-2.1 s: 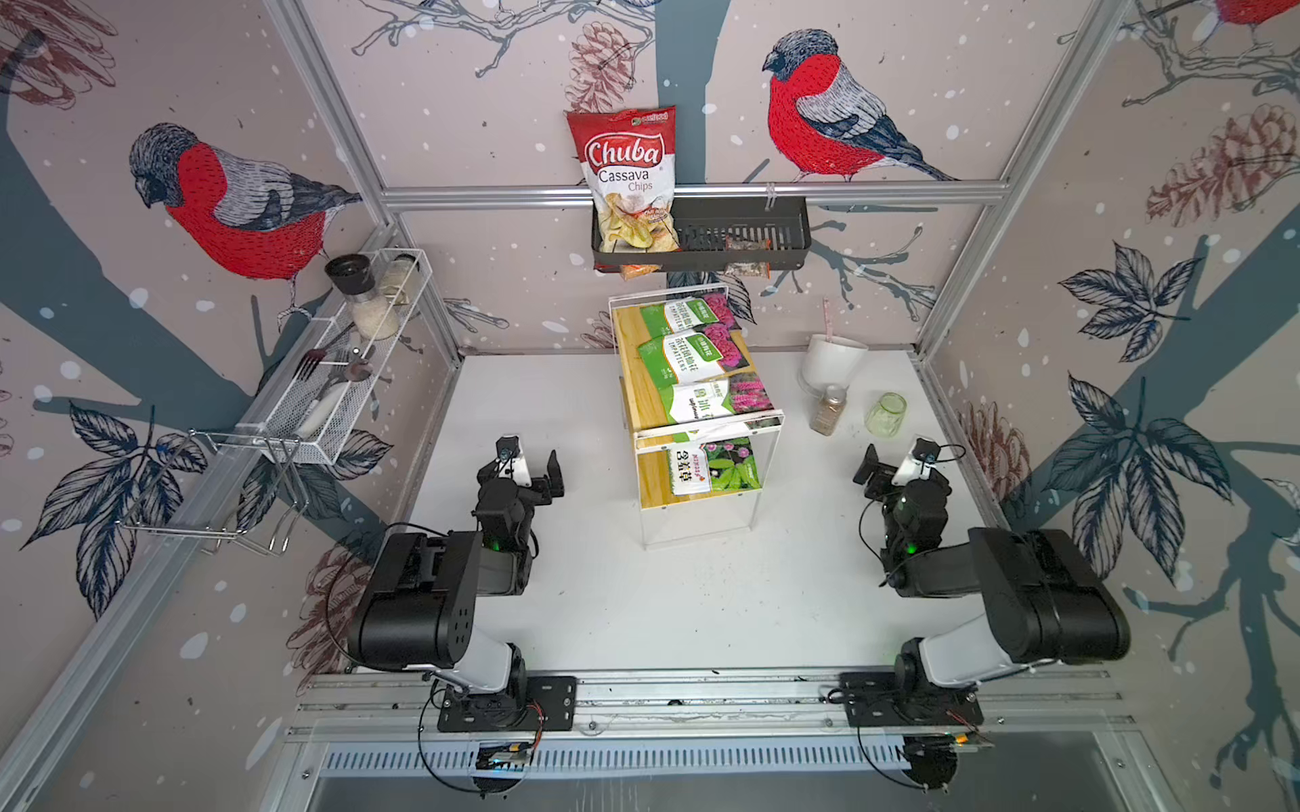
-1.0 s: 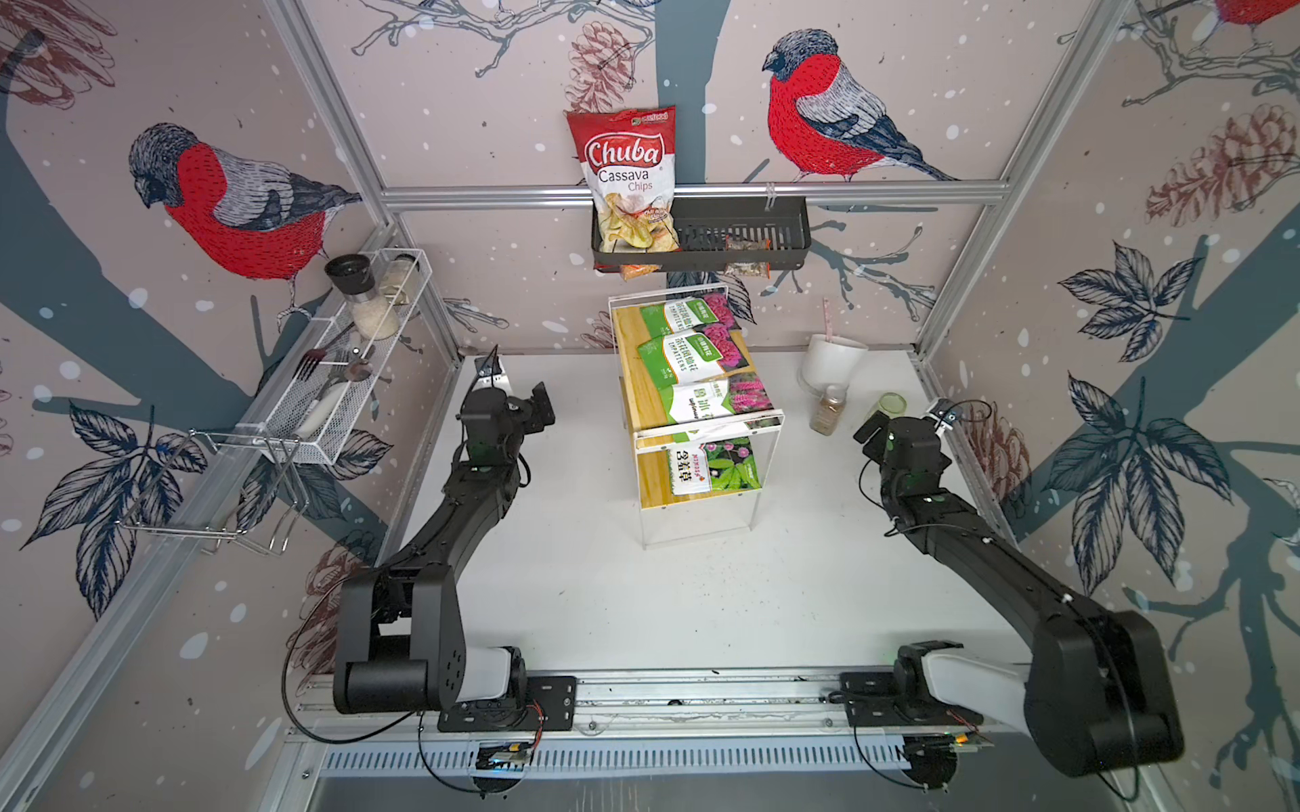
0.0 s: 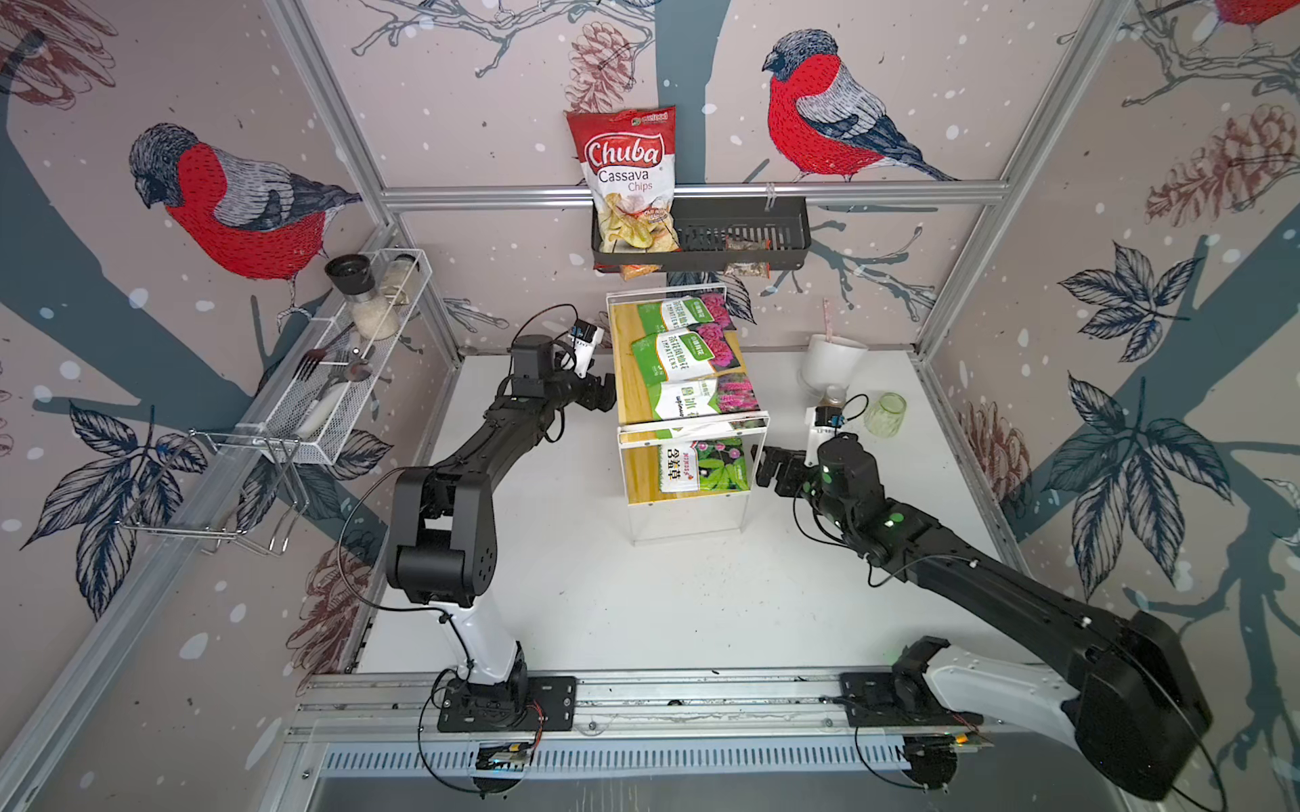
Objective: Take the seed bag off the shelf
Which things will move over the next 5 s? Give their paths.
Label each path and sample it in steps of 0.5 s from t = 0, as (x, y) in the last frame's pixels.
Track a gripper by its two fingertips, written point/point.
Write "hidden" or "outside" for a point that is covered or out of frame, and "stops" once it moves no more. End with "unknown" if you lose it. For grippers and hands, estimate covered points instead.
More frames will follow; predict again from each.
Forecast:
two-tier wooden shelf with white frame: (682, 412) (684, 412) (686, 410) (701, 409) (718, 408) (727, 410) (727, 410) (738, 410) stops
green and white seed bag with pink flowers: (685, 313) (685, 313) (688, 313) (695, 314) stops
green and white seed bag with pink flowers: (685, 353) (685, 353) (688, 353) (704, 354) (722, 355) (727, 355) (729, 355) (738, 355) stops
mostly white seed bag with pink flowers: (703, 398) (703, 398) (704, 398) (727, 397) (753, 396) (764, 396) (766, 396) (783, 391) (788, 388) (789, 384) (797, 374)
seed bag with black lettering and green leaves: (703, 465) (703, 465) (703, 465) (722, 465) (745, 465) (756, 463) (756, 463) (770, 462) (774, 457) (773, 453) (773, 441)
robot's left gripper: (594, 361)/(628, 378) (594, 342)/(629, 359) (604, 337)/(638, 352) (617, 343)/(650, 358) (606, 373)/(641, 385) (612, 360)/(648, 379) (627, 359)/(657, 375) (621, 393)/(651, 409) (606, 375)/(645, 391) (635, 339)/(663, 350) (641, 360)/(664, 369)
robot's right gripper: (753, 448)/(798, 454) (774, 460)/(820, 462) (742, 477)/(789, 469) (758, 461)/(807, 458) (796, 444)/(845, 446) (802, 446)/(850, 448) (801, 447)/(848, 450) (808, 434)/(854, 442) (807, 432)/(852, 439) (808, 437)/(852, 445) (804, 418)/(846, 427)

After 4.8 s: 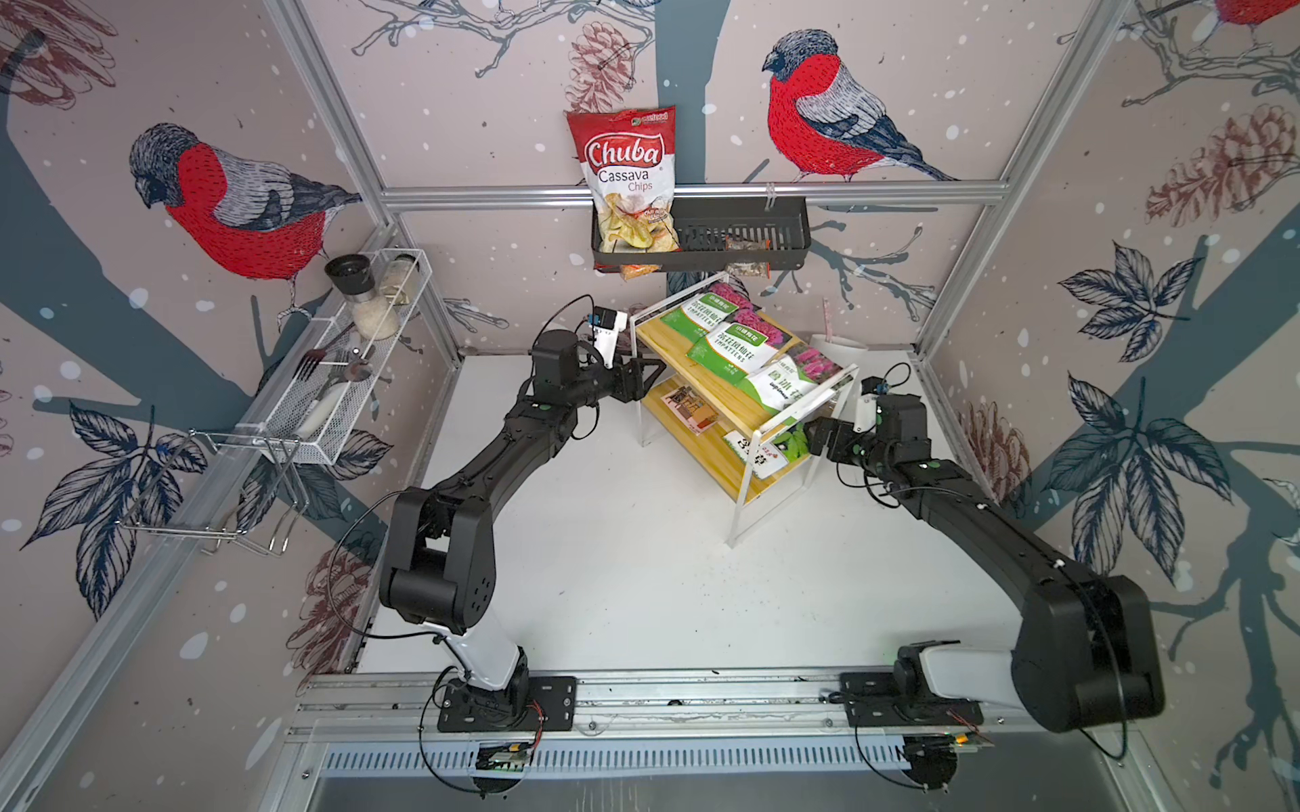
green and white seed bag with pink flowers: (705, 311) (693, 325) (686, 336) stops
mostly white seed bag with pink flowers: (792, 378) (806, 365) (808, 364) (808, 363) (808, 362) (802, 339) stops
seed bag with black lettering and green leaves: (770, 445) (778, 434) (782, 433) (782, 432) (782, 431) (780, 412) stops
robot's left gripper: (643, 355)/(665, 363) (637, 382)/(660, 393) (627, 398)/(658, 413) (627, 342)/(662, 359) (654, 318)/(685, 328) (647, 348)/(679, 359) (638, 348)/(672, 358) (628, 329)/(665, 325) (646, 300)/(684, 278) (698, 307)/(729, 295) (703, 336)/(734, 322)
robot's right gripper: (805, 426)/(849, 435) (797, 400)/(838, 407) (800, 391)/(840, 396) (811, 413)/(852, 422) (800, 393)/(837, 404) (773, 369)/(807, 378) (777, 365)/(808, 378) (796, 367)/(825, 383) (821, 398)/(855, 422) (825, 409)/(859, 434) (826, 416)/(860, 442)

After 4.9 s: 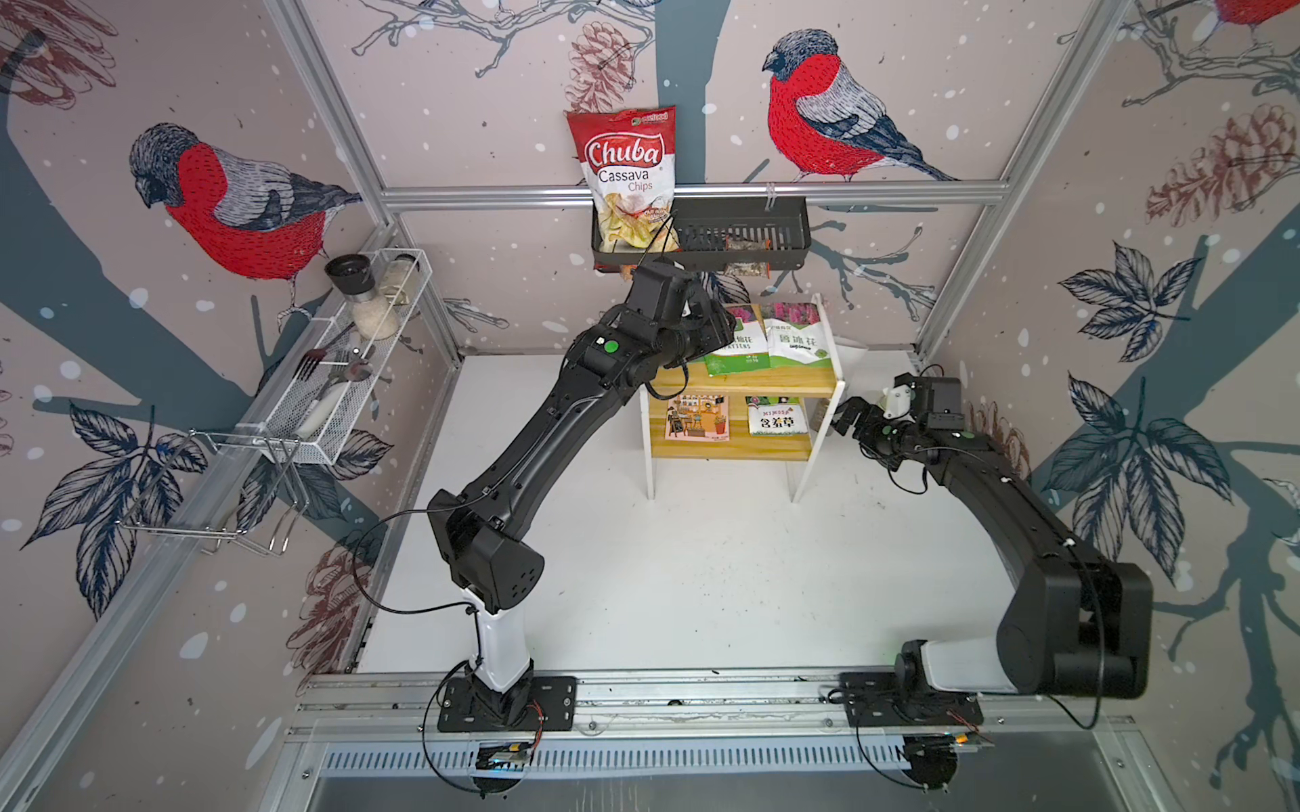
green and white seed bag with pink flowers: (676, 333) (678, 343) (680, 354) stops
robot's left gripper: (703, 334)/(734, 320) (702, 349)/(732, 333) (708, 362)/(737, 345) (706, 371)/(736, 353) (705, 343)/(738, 324) (676, 376)/(707, 351) (666, 412)/(694, 385) (653, 405)/(680, 377) (661, 401)/(685, 378) (667, 398)/(681, 384) (668, 401)/(675, 395)

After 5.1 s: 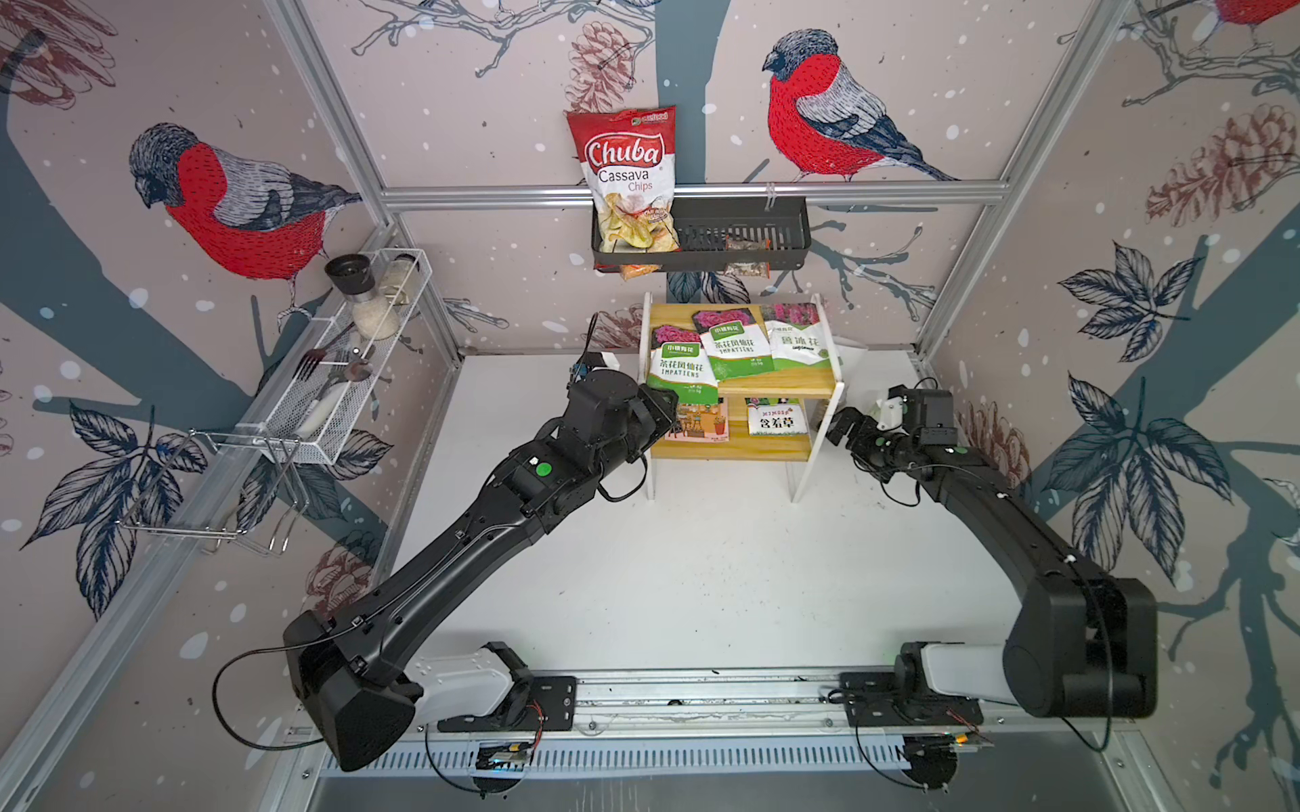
green and white seed bag with pink flowers: (682, 365) (682, 359) (674, 351) (644, 377) (613, 403) (595, 434) (593, 475) (591, 516) stops
robot's left gripper: (667, 401)/(675, 394) (670, 392)/(672, 391) (666, 379)/(668, 378) (646, 338)/(647, 337) (588, 369)/(588, 368) (583, 497)/(584, 496) (565, 557)/(583, 532) (551, 484)/(574, 453) (621, 434)/(641, 404) (697, 413)/(728, 378) (722, 400)/(755, 360)
robot's right gripper: (818, 425)/(851, 452) (815, 423)/(847, 450) (810, 419)/(843, 445) (808, 418)/(841, 444) (809, 420)/(842, 446) (812, 431)/(846, 458) (838, 442)/(875, 473) (862, 425)/(902, 462) (860, 423)/(900, 464) (867, 417)/(906, 458) (855, 428)/(893, 464)

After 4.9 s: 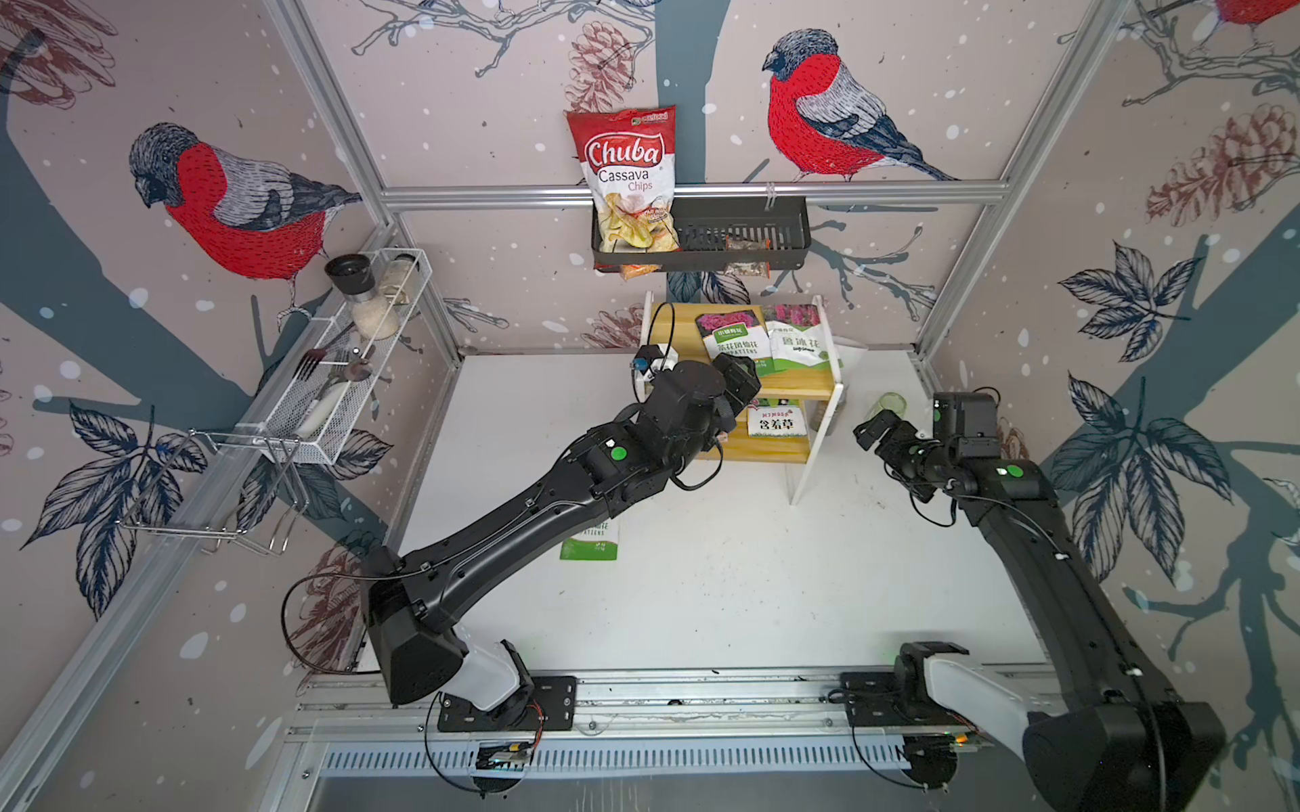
robot's left gripper: (717, 402)/(750, 363) (727, 399)/(759, 360) (714, 403)/(740, 367) (696, 407)/(718, 375) (709, 401)/(737, 364) (707, 407)/(731, 372) (706, 404)/(724, 377) stops
robot's right gripper: (856, 429)/(895, 466) (849, 431)/(885, 466) (848, 432)/(883, 468) (846, 437)/(881, 473) (845, 441)/(879, 476) (845, 443)/(879, 478) (844, 441)/(878, 478) (844, 443)/(878, 479) stops

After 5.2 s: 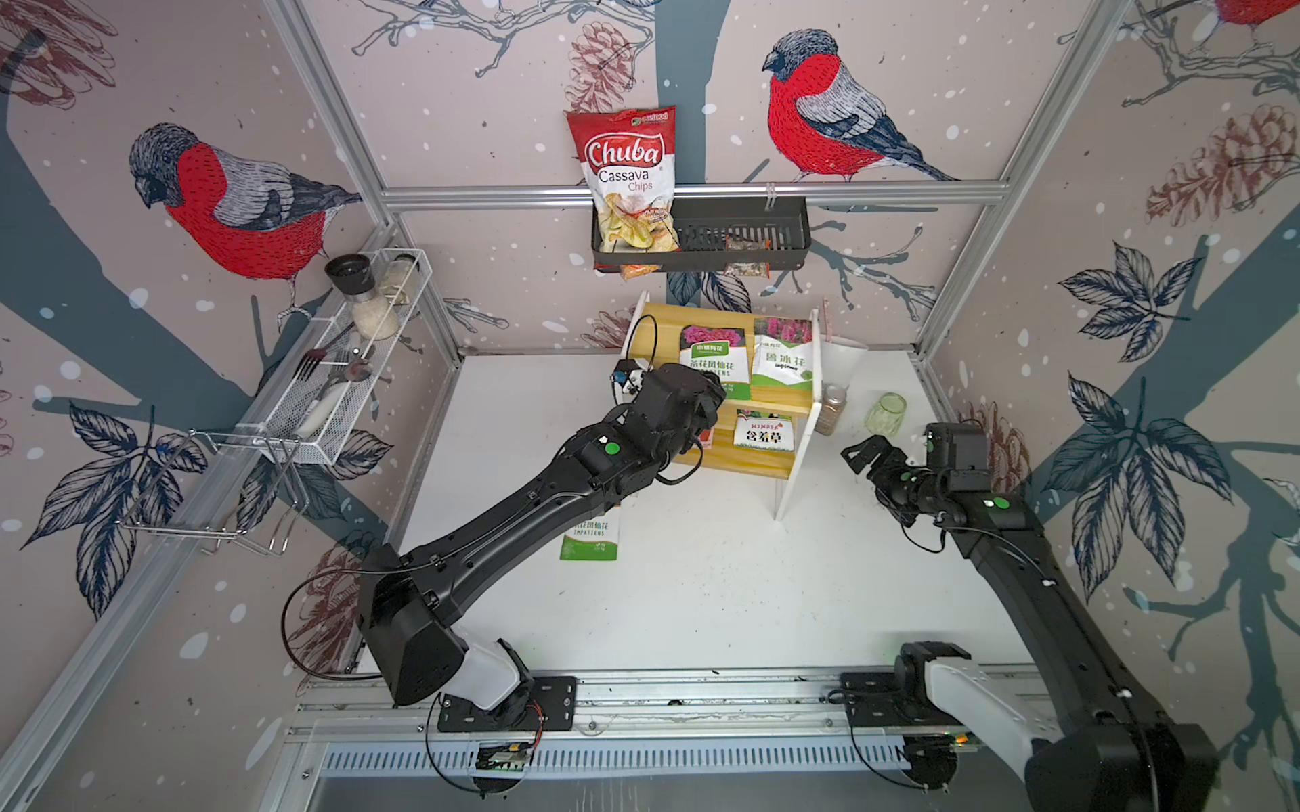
robot's right gripper: (843, 452)/(876, 489) (843, 450)/(874, 487) (840, 451)/(872, 489) (839, 453)/(871, 491) (837, 455)/(868, 493) (843, 393)/(870, 425) (820, 375)/(844, 404) (811, 386)/(838, 416) stops

